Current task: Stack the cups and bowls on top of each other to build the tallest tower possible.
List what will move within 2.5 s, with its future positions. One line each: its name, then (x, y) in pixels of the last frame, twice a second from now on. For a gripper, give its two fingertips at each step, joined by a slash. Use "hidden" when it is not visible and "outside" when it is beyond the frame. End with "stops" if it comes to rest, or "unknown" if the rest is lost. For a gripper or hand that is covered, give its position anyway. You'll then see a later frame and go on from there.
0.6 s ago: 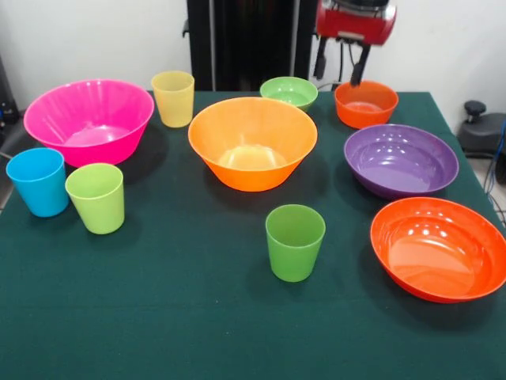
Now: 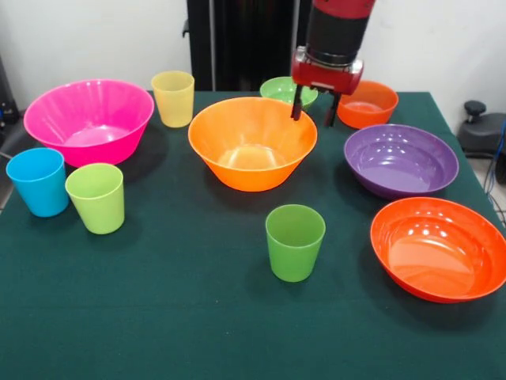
gripper: (324, 127)/(300, 121) (308, 124)/(286, 118) (317, 121)/(294, 116) (325, 120)/(301, 115) stops

